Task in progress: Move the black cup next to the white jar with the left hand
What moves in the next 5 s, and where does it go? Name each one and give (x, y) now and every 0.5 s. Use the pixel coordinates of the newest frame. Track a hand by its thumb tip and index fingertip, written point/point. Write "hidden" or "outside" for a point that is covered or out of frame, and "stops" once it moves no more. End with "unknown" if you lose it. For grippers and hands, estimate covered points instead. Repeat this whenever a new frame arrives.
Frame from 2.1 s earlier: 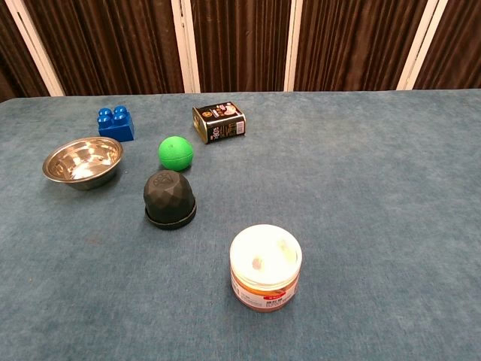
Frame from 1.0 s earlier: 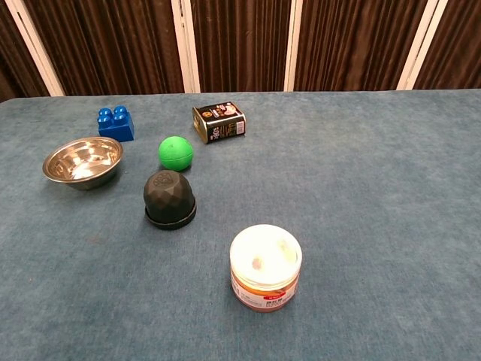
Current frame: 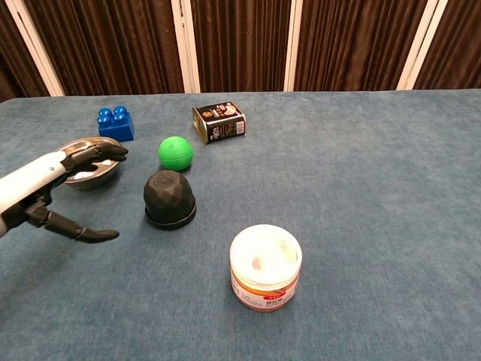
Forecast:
black faceted dice cup: (169, 196) (169, 196) (169, 196) (169, 196) (169, 196) (169, 196) (169, 196) (169, 195) (170, 192) (181, 161) (182, 95)
black round dice tray: (171, 209) (171, 209) (171, 209) (171, 209) (171, 209) (171, 209) (171, 209) (170, 207) (172, 204) (183, 173) (183, 107)
left robot hand: (118, 234)/(127, 151) (138, 226)/(142, 150) (153, 230)/(155, 158) (165, 235)/(168, 164) (171, 233)/(174, 161) (170, 235)/(173, 163) (175, 233)/(177, 162) (176, 230)/(176, 166) (178, 226)/(175, 167) (189, 199)/(187, 133) (184, 144)/(203, 59)

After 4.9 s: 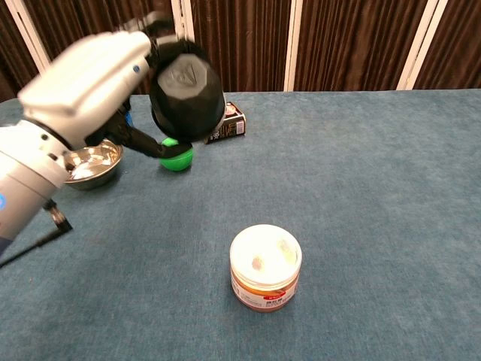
black faceted dice cup: (187, 96) (175, 110) (204, 150) (176, 126) (137, 92) (178, 140) (159, 132) (143, 136) (147, 156) (149, 170) (160, 189)
black round dice tray: (189, 109) (181, 120) (221, 171) (188, 147) (144, 108) (191, 164) (170, 152) (146, 150) (150, 169) (152, 183) (162, 201)
left robot hand: (190, 146)/(207, 59) (176, 147)/(193, 80) (206, 172)/(203, 129) (182, 170)/(184, 93) (143, 140)/(156, 61) (183, 174)/(177, 120) (162, 167)/(163, 108) (145, 177)/(159, 108) (151, 194)/(161, 130) (153, 205)/(160, 145) (164, 221)/(170, 164)

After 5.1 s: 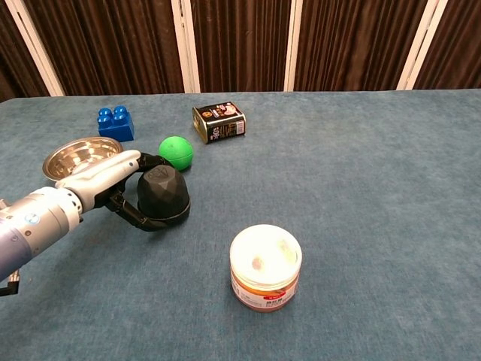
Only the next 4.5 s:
black faceted dice cup: (162, 193) (165, 196) (165, 202) (163, 208) (164, 208) (165, 203) (181, 197) (216, 188) (248, 203) (264, 215)
black round dice tray: (164, 205) (166, 210) (168, 215) (168, 220) (168, 220) (169, 218) stops
left robot hand: (166, 225)/(173, 168) (166, 229)/(174, 171) (166, 233)/(179, 173) (163, 237)/(184, 175) (165, 232)/(183, 168) (171, 223)/(186, 175) (186, 217)/(201, 170) (222, 210)/(235, 161) (245, 222)/(260, 169) (205, 211)/(226, 139)

